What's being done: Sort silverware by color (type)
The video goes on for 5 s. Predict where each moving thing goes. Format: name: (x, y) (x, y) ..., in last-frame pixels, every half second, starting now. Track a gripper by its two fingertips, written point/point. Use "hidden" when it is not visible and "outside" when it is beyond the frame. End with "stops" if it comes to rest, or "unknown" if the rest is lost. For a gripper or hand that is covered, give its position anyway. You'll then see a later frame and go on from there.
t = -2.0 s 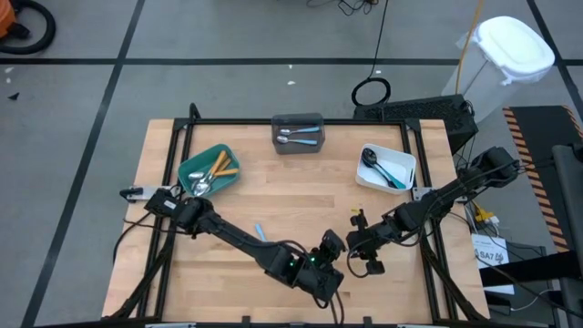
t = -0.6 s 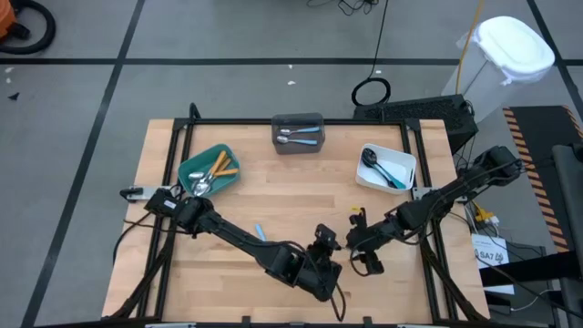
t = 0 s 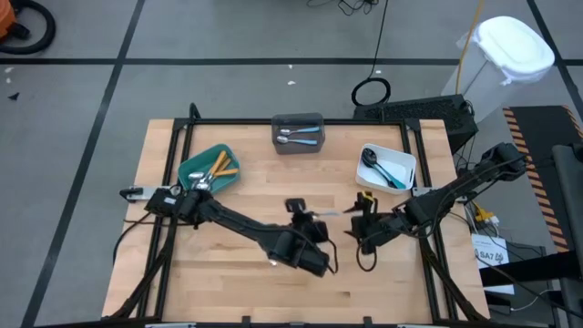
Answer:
spoon with light blue handle: (318, 215) (306, 196) (294, 178) (302, 188) (310, 198) (312, 204) (314, 210) (313, 216) stops
robot's left gripper: (313, 213)/(313, 213) (294, 194)/(294, 194) (283, 174)/(283, 175) (285, 198)/(285, 199) (308, 202)/(308, 202) (287, 182)/(287, 182) (293, 211)/(293, 211) (298, 216)/(298, 216) stops
robot's right gripper: (344, 232)/(343, 215) (340, 214)/(341, 196) (335, 216)/(336, 200) (335, 217)/(336, 200) (339, 211)/(340, 197) (344, 213)/(347, 202) (339, 225)/(339, 217) (330, 224)/(328, 220) stops

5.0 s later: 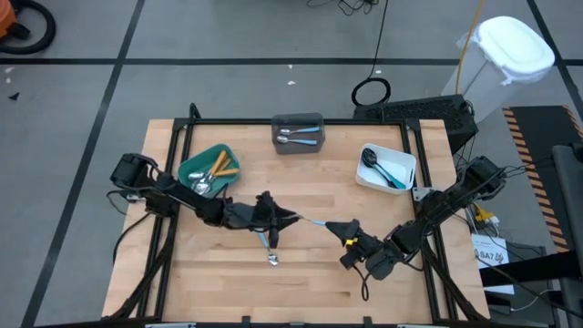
spoon with light blue handle: (312, 220) (306, 205) (302, 172) (305, 147) (307, 122) (301, 127) (297, 130) stops
robot's left gripper: (297, 216)/(298, 221) (284, 195)/(288, 205) (270, 187)/(276, 197) (266, 188)/(272, 198) (268, 180)/(274, 188) stops
robot's right gripper: (327, 225)/(326, 223) (320, 211)/(319, 209) (312, 178)/(312, 175) (313, 148)/(314, 145) (318, 127)/(319, 123) (307, 124)/(308, 121) (306, 131)/(306, 128) stops

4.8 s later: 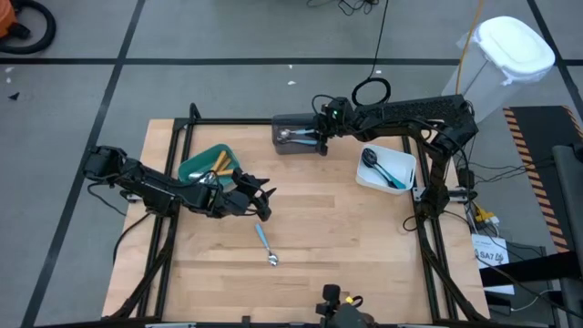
robot's left gripper: (270, 180)/(276, 188) (270, 180)/(276, 188) (270, 180)/(276, 188) (271, 183)/(277, 192) (273, 210)/(276, 221) (275, 239)/(274, 250) (274, 247)/(268, 256) (272, 246)/(265, 255) (270, 249)/(267, 252) (273, 249)/(272, 249) (283, 244)/(283, 245)
robot's right gripper: (304, 133)/(305, 130) (304, 133)/(305, 130) (303, 133)/(305, 125) (310, 161)/(309, 152) (332, 229)/(329, 219) (342, 257)/(336, 247) (343, 258)/(338, 247) (343, 257)/(338, 247) stops

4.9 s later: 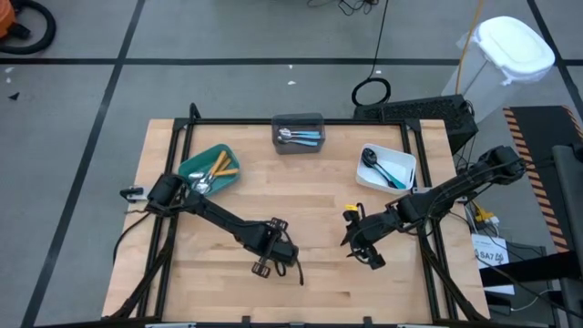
spoon with light blue handle: hidden hidden hidden (294, 220) (291, 226) (289, 233) (287, 228) (307, 218) (324, 216) (325, 211) (326, 210)
robot's left gripper: (278, 246)/(277, 246) (300, 240)/(300, 240) (305, 220)/(305, 221) (300, 209)/(300, 210) (294, 218)/(294, 218) (297, 231)/(297, 231) (284, 222)/(284, 222) (308, 217)/(308, 217) (321, 214)/(321, 214) (323, 204)/(323, 204) (324, 204)/(324, 204)
robot's right gripper: (345, 256)/(341, 246) (350, 252)/(346, 242) (347, 248)/(344, 238) (329, 241)/(327, 230) (321, 243)/(320, 232) (320, 241)/(319, 229) (320, 248)/(319, 235) (321, 235)/(323, 221) (325, 224)/(330, 210) (325, 217)/(330, 205) (322, 215)/(326, 205)

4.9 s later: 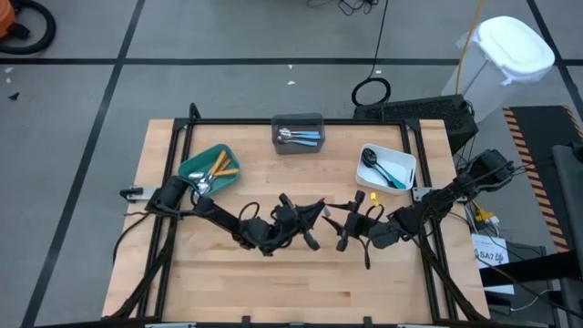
spoon with light blue handle: (326, 210) (325, 212) (326, 215) (334, 226) (337, 241) (336, 251) (333, 260) (332, 262) (332, 260) (329, 232) (324, 201)
robot's left gripper: (324, 203)/(324, 203) (325, 206)/(325, 206) (324, 207)/(329, 214) (327, 215)/(331, 226) (334, 241)/(334, 254) (336, 247)/(333, 259) (336, 257)/(331, 268) (333, 264)/(330, 270) (333, 264)/(333, 265) (337, 239)/(337, 239) (321, 194)/(321, 195)
robot's right gripper: (322, 215)/(326, 205) (323, 213)/(324, 210) (326, 213)/(326, 212) (336, 225)/(336, 223) (340, 247)/(339, 245) (337, 254)/(336, 252) (337, 265)/(336, 264) (336, 266)/(335, 265) (335, 266)/(333, 263) (335, 248)/(332, 236) (335, 213)/(339, 200)

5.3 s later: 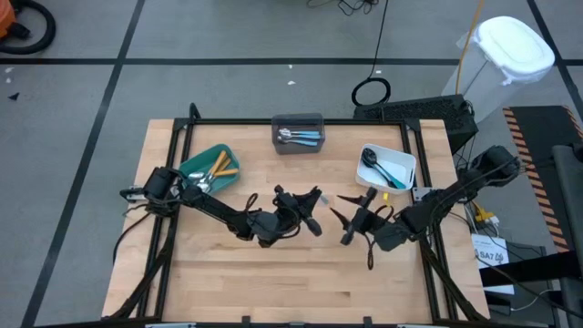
spoon with light blue handle: (322, 197) (322, 195) (323, 193) (323, 191) (320, 170) (316, 149) (309, 138) (299, 133) stops
robot's left gripper: (320, 190)/(320, 190) (319, 187)/(319, 187) (318, 185)/(318, 185) (319, 185)/(321, 187) (307, 184)/(318, 193) (314, 198)/(319, 208) (312, 206)/(313, 212) (316, 220)/(316, 227) (298, 209)/(299, 214) stops
robot's right gripper: (331, 207)/(338, 195) (323, 201)/(329, 190) (322, 194)/(326, 187) (323, 192)/(324, 190) (325, 185)/(326, 182) (321, 158)/(322, 155) (318, 138)/(319, 136) (311, 140)/(311, 137) (315, 140)/(315, 138) (311, 139)/(311, 136) (312, 136)/(312, 133)

